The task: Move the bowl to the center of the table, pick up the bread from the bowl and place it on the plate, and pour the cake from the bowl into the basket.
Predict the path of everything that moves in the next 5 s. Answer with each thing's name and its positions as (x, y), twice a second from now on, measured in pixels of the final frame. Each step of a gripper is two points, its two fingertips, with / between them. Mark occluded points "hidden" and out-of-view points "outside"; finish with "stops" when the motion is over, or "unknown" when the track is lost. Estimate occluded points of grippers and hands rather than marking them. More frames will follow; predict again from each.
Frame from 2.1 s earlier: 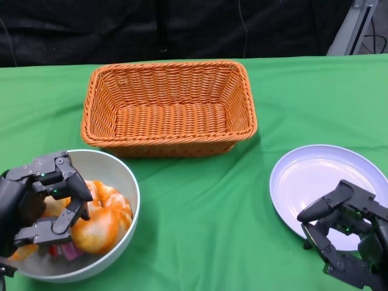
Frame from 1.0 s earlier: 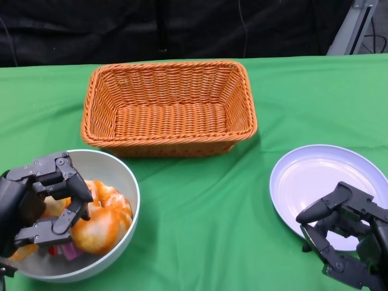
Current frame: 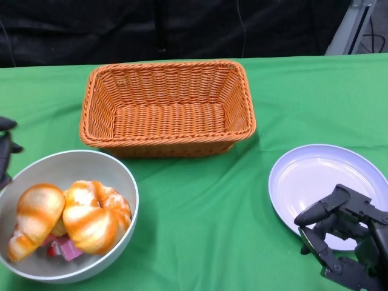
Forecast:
grey bowl: (68, 216) (68, 216) (68, 216) (75, 217) (109, 219) (135, 219) (154, 217) (163, 218) (170, 217) stops
croissant bread: (98, 216) (98, 216) (98, 216) (105, 216) (139, 215) (164, 212) (182, 211) (189, 209) (196, 208) stops
ring-shaped croissant bread: (36, 221) (36, 221) (36, 221) (44, 221) (82, 221) (108, 225) (128, 223) (137, 227) (145, 226) stops
pile of cake slices: (62, 236) (62, 236) (62, 236) (69, 237) (106, 239) (132, 239) (149, 236) (159, 237) (167, 236) stops
left gripper: (8, 133)/(17, 124) outside (11, 162)/(1, 183) (19, 161)/(14, 178) (36, 168)/(52, 189) (48, 168)/(72, 192) (56, 165)/(85, 189) (66, 173)/(96, 195) (76, 177)/(104, 195) (81, 182)/(102, 191) (70, 181)/(70, 162)
right gripper: (300, 227)/(295, 222) (297, 227)/(291, 223) (292, 226)/(286, 221) (290, 226)/(284, 221) stops

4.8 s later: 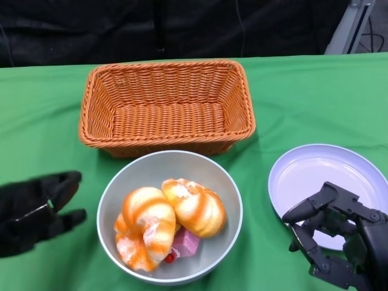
left gripper: (78, 185)/(81, 176) (59, 175)/(54, 140) (40, 161)/(56, 152) (38, 159)/(55, 159) (47, 165)/(61, 164) (51, 169)/(65, 169) (52, 170)/(66, 170) (52, 170)/(65, 170) (51, 170)/(65, 171) (49, 171)/(64, 172) (48, 172)/(63, 173)
right gripper: (290, 224)/(282, 219) (292, 225)/(284, 221) (300, 240)/(289, 231) (281, 249)/(260, 210) (238, 249)/(205, 171) (187, 231)/(156, 156) (185, 238)/(154, 173) (192, 246)/(159, 183) (193, 247)/(162, 191) (184, 237)/(162, 196) (177, 222)/(162, 194)

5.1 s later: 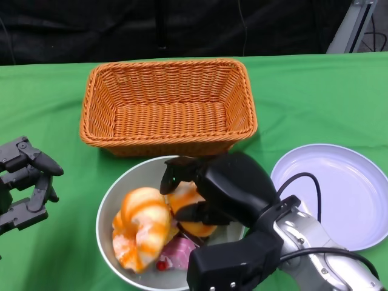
croissant bread: (194, 207) (201, 208) (195, 209) (195, 209) (195, 208) (194, 207) (191, 206) (190, 205) (188, 203) (187, 201) (189, 173)
left gripper: (48, 172)/(63, 173) (49, 172)/(64, 173) (51, 173)/(65, 173) (54, 174)/(67, 175) stops
right gripper: (175, 216)/(162, 192) (182, 176)/(169, 161) (191, 168)/(177, 148) (190, 219)/(164, 170) (191, 242)/(162, 186) (190, 248)/(159, 191) (187, 247)/(155, 189) (182, 242)/(153, 189) (178, 237)/(151, 189) (173, 230)/(150, 187) (172, 202)/(156, 156)

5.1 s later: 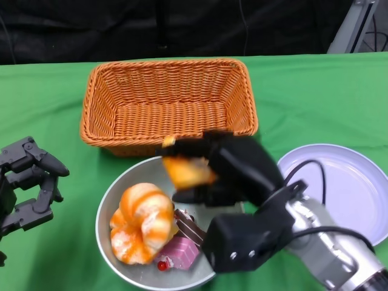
croissant bread: (189, 170) (199, 161) (270, 162) (316, 167) (356, 173) (365, 178) (351, 189) (344, 195) (345, 198) (345, 202) (345, 204)
right gripper: (172, 198)/(156, 152) (181, 186)/(162, 131) (248, 184)/(235, 130) (292, 187)/(282, 133) (329, 191)/(323, 142) (341, 196)/(334, 153) (330, 205)/(320, 166) (325, 210)/(312, 170) (327, 217)/(313, 168) (329, 223)/(314, 165) (311, 227)/(292, 159)

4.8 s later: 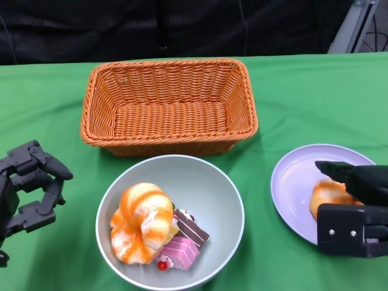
grey bowl: (170, 223) (170, 223) (170, 223) (170, 223) (170, 223) (168, 223) (168, 222) (168, 220) (168, 220) (165, 219) (161, 217)
ring-shaped croissant bread: (141, 224) (141, 224) (141, 224) (141, 224) (141, 224) (140, 222) (140, 223) (140, 224) (140, 224) (139, 228) (138, 233)
pile of cake slices: (170, 236) (170, 236) (170, 236) (170, 236) (170, 236) (168, 235) (167, 234) (167, 234) (167, 233) (164, 233) (159, 233)
left gripper: (61, 177)/(73, 177) (63, 176)/(75, 176) (64, 176)/(77, 176) (63, 177)/(76, 177) (61, 175)/(74, 175) (56, 173)/(68, 172) (54, 171)/(67, 171) (53, 170)/(67, 170) (53, 170)/(67, 170) (51, 169)/(65, 169) (48, 168)/(61, 167)
right gripper: (330, 227)/(315, 163) (282, 226)/(258, 153) (233, 225)/(201, 142) (195, 231)/(153, 158) (184, 241)/(140, 179) (180, 242)/(137, 183) (177, 241)/(135, 180) (173, 241)/(133, 177) (172, 242)/(133, 177) (172, 249)/(130, 184) (171, 258)/(124, 194)

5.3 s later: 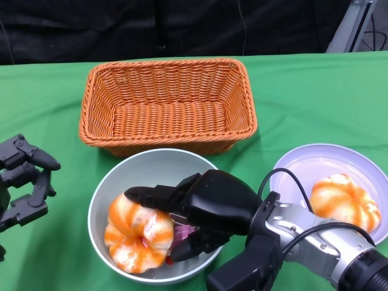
ring-shaped croissant bread: (139, 233) (138, 233) (135, 229) (134, 210) (139, 191) (158, 177) (201, 160) (235, 157) (265, 162) (294, 168) (300, 174)
left gripper: (48, 168)/(60, 167) (48, 167)/(61, 166) (49, 167)/(62, 165) (49, 167)/(62, 165) (49, 167)/(61, 165) (48, 166)/(60, 165) (47, 166)/(59, 164) (46, 165)/(58, 164) (43, 164)/(56, 163) stops
right gripper: (170, 257)/(124, 193) (164, 241)/(124, 198) (159, 226)/(125, 198) (159, 209)/(128, 176) (166, 192)/(135, 157) (188, 179)/(158, 142) (232, 167)/(206, 124) (266, 166)/(243, 122) (292, 173)/(273, 129) (319, 179)/(303, 137) (323, 184)/(307, 144)

